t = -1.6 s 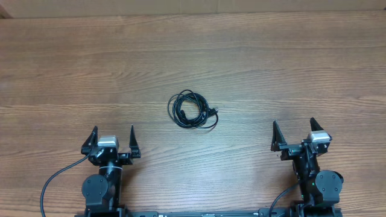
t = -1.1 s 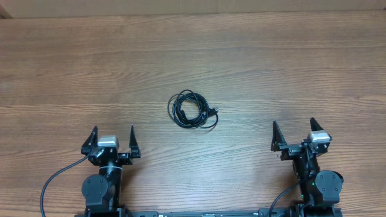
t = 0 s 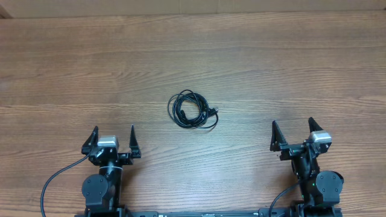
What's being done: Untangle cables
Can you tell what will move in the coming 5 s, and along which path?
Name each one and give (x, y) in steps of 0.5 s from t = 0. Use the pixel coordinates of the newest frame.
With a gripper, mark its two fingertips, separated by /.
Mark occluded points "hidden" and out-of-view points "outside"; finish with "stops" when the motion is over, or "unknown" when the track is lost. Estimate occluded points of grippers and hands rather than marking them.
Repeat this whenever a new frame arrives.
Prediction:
robot's left gripper: (99, 128)/(132, 127) (101, 135)/(133, 134) (101, 133)/(133, 131) (102, 129)/(134, 127) (103, 124)/(135, 120) (113, 105)/(144, 103) (138, 109)/(166, 109) (151, 97)/(178, 102) (161, 95)/(184, 104) (174, 103)/(183, 108) (181, 98)/(182, 98)
robot's right gripper: (276, 123)/(308, 119) (276, 125)/(308, 123) (279, 123)/(310, 122) (276, 118)/(307, 120) (267, 106)/(296, 105) (264, 104)/(292, 106) (228, 103)/(254, 96) (224, 99)/(252, 94) (230, 101)/(259, 99) (229, 102)/(258, 100) (227, 102)/(255, 100)

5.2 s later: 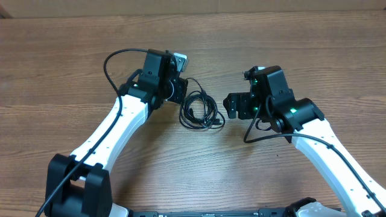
black cable bundle: (200, 109) (199, 108) (198, 109) (198, 110) (198, 110) (205, 104) (203, 99) (189, 104) stops
robot's left gripper: (182, 85)/(182, 85) (185, 84)/(185, 84) (172, 103)/(172, 103) (168, 107)/(168, 107) (168, 108)/(168, 108) (155, 107)/(155, 107) (121, 96)/(121, 96) (135, 99)/(161, 93) (168, 100)/(188, 100) (188, 113)/(191, 113) (184, 100)/(185, 100)
robot's right gripper: (226, 103)/(251, 101) (209, 108)/(227, 105) (207, 108)/(221, 107) (210, 108)/(218, 108) (214, 108)/(214, 108) (241, 93)/(241, 93) (274, 64)/(274, 64) (250, 66)/(269, 69) (248, 70)/(268, 72) stops

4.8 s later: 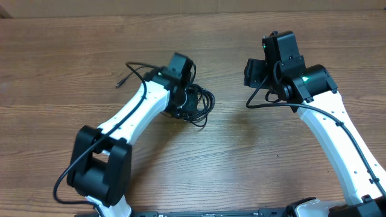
black cable bundle: (189, 104) (188, 108) (187, 110) (187, 110) (186, 110) (189, 109) (200, 99) (198, 110) (197, 114) (197, 113) (194, 103)
robot's left gripper: (189, 106)/(190, 106) (165, 115)/(186, 116) (157, 88)/(181, 86) (130, 96)/(159, 87) (132, 97)/(162, 87) (134, 97)/(163, 87) (150, 89)/(175, 83) (160, 78)/(188, 81) (179, 87)/(203, 92) (193, 92)/(200, 94) (184, 70)/(184, 70)
robot's right gripper: (247, 72)/(269, 74) (245, 72)/(267, 74) (235, 75)/(256, 77) (208, 93)/(226, 93) (199, 103)/(215, 101) (212, 106)/(212, 106) (209, 76)/(209, 76) (203, 82)/(203, 82) (209, 80)/(209, 80) (210, 79)/(210, 79) (240, 66)/(258, 69)

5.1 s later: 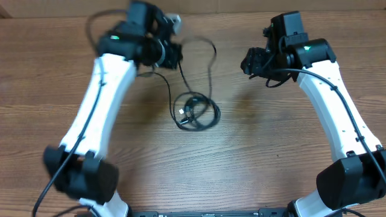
black cable bundle: (193, 101) (187, 77) (187, 81) (184, 82) (185, 83) (188, 83) (191, 84) (212, 84) (219, 84) (198, 86) (199, 94)
robot's left gripper: (181, 54)/(181, 54) (183, 21)/(183, 21) (186, 22)/(186, 22) (187, 29)/(187, 29) (183, 22)/(183, 22) (189, 21)/(189, 21) (183, 33)/(183, 33) (122, 36)/(122, 36) (112, 41)/(112, 41) (103, 40)/(103, 40) (101, 39)/(101, 39)
robot's right gripper: (243, 67)/(262, 71) (222, 81)/(238, 82) (206, 87)/(220, 86) (198, 89)/(212, 90) (196, 94)/(210, 93) (198, 89)/(209, 89) (209, 94)/(209, 94) (251, 93)/(251, 93) (261, 96)/(261, 96) (227, 92)/(227, 92) (265, 101)/(265, 101)

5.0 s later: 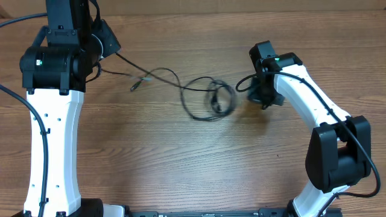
black cable bundle: (199, 94) (181, 97) (177, 105) (178, 110) (178, 110) (179, 111) (186, 99) (191, 87) (187, 90) (187, 94) (189, 98)
robot's left gripper: (101, 39)/(101, 39) (108, 39)/(108, 39) (109, 62)/(133, 52) (164, 68)/(187, 70) (175, 87)/(194, 92) (180, 97)/(187, 99) (188, 88)/(188, 88) (200, 69)/(200, 69) (191, 73)/(191, 73) (196, 78)/(196, 78) (195, 82)/(195, 82)
robot's right gripper: (265, 101)/(265, 101) (239, 91)/(250, 94) (222, 96)/(233, 96) (222, 96)/(233, 97) (223, 98)/(234, 98) (223, 99)/(234, 99) (222, 99)/(234, 99) (212, 93)/(221, 92) (208, 93)/(220, 94) (204, 85)/(213, 84) (216, 85)/(216, 85)

